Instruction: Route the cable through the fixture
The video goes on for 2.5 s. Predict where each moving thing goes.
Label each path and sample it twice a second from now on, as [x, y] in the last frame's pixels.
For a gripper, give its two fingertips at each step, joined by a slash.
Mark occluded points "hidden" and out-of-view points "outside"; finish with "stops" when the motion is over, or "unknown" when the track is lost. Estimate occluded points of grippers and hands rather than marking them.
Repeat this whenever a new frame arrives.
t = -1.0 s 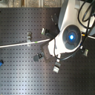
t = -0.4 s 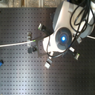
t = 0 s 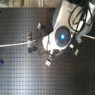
robot's right gripper: [58, 43]/[58, 43] [56, 42]/[57, 42] [55, 42]/[55, 42] [54, 43]/[55, 43] [55, 42]/[55, 42] [52, 42]/[53, 42]

